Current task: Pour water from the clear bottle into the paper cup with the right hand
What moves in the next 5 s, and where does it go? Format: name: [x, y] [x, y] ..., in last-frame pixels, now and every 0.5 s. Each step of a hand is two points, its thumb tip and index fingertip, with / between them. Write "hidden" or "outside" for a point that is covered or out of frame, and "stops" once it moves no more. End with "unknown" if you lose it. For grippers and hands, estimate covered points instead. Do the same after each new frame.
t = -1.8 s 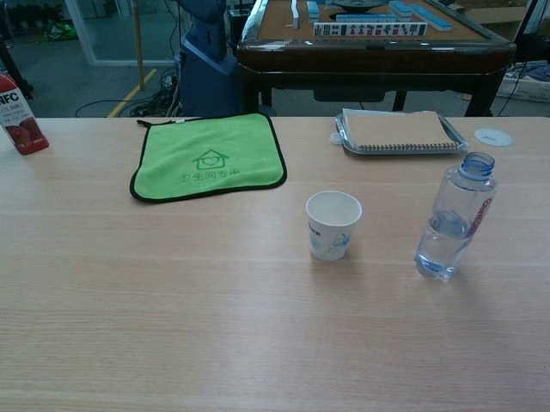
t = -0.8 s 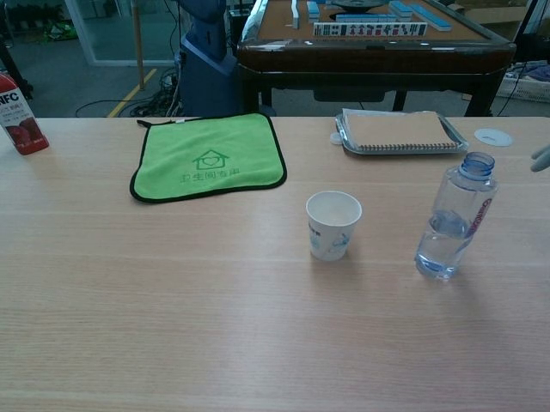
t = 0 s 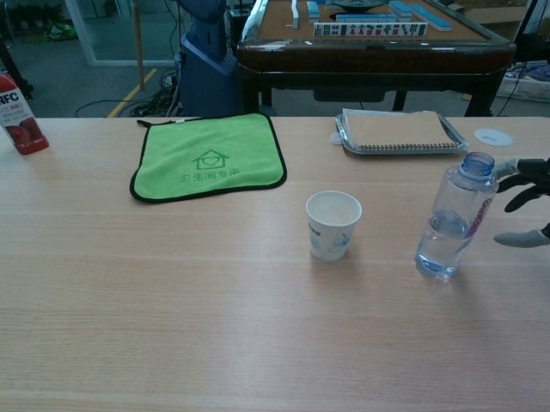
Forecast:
clear plastic water bottle: [455, 217] [455, 217] [455, 217] [455, 218] [456, 218] [461, 215] [467, 209] [469, 189] [465, 163] [460, 156] [443, 175]
right robot hand: [495, 239]/[472, 178] [462, 257]/[439, 197] [446, 263]/[423, 207] [440, 266]/[420, 216] [438, 268]/[420, 222] [437, 263]/[426, 219] [436, 254]/[432, 210] [442, 238]/[436, 190] [448, 214]/[438, 164] [453, 204]/[439, 154] [450, 216]/[429, 167]

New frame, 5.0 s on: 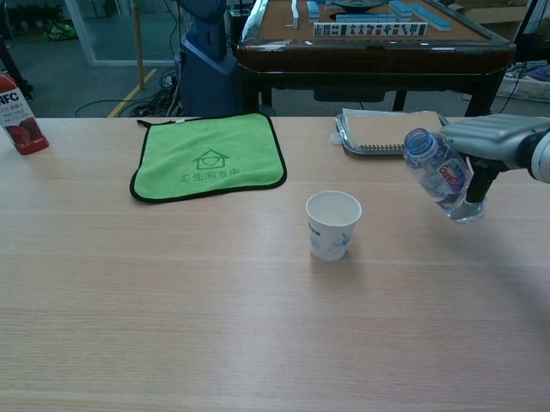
clear plastic water bottle: [443, 175] [435, 182] [418, 177] [418, 174] [423, 177] [422, 181] [415, 182] [414, 181] [415, 191] [407, 193] [411, 179]
right robot hand: [450, 216]/[429, 167] [450, 218]/[424, 172] [441, 208]/[413, 168] [446, 203]/[412, 167] [456, 202]/[418, 168] [460, 202]/[418, 171] [456, 197]/[412, 169] [455, 196]/[412, 168] [447, 217]/[412, 182] [427, 229]/[401, 182] [414, 225]/[398, 174]

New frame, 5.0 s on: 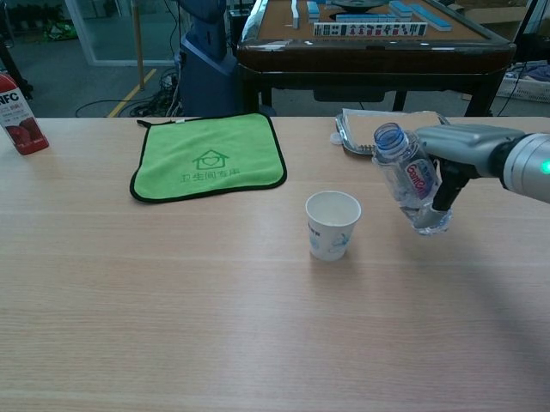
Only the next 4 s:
clear plastic water bottle: [411, 179] [453, 185] [473, 200] [473, 204] [470, 206] stops
right robot hand: [414, 225]/[398, 174] [437, 233]/[431, 183] [449, 245]/[447, 198] [445, 247]/[444, 205] [445, 250]/[438, 204] [456, 250]/[437, 191] [486, 243]/[460, 176] [519, 239]/[486, 167] outside

